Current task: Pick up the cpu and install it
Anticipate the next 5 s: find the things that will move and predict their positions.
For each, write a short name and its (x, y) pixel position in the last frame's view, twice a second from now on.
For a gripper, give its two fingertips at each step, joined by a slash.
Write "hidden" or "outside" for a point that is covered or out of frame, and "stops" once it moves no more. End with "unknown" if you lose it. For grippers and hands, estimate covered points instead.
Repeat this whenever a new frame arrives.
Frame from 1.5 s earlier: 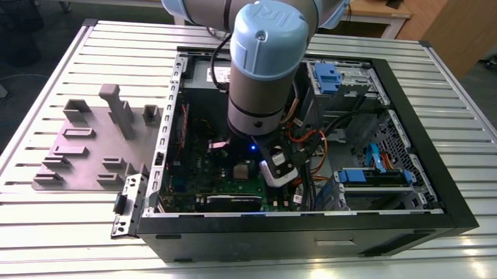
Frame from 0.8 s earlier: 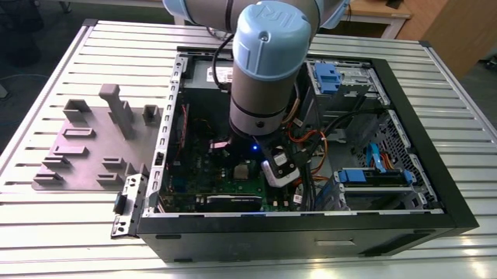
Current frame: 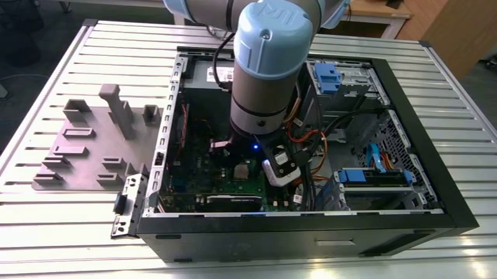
gripper: (259, 176)/(237, 176) (259, 175)/(237, 175) (259, 175)/(237, 175) (260, 173)/(237, 173) (258, 173)/(239, 173) (253, 173)/(244, 173) (247, 172)/(247, 172) stops

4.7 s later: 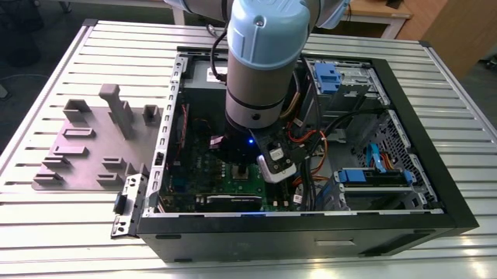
gripper: (246, 172)/(245, 172) (246, 172)/(245, 172) (246, 169)/(246, 169) (246, 164)/(246, 164) stops

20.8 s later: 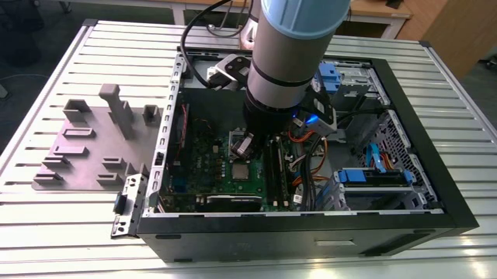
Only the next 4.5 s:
gripper: (257, 157)/(257, 158) (260, 157)/(260, 157) (262, 151)/(262, 151) (263, 151)/(263, 152) (263, 151)/(263, 151) (263, 151)/(263, 151) (263, 149)/(263, 149) (264, 145)/(264, 145) stops

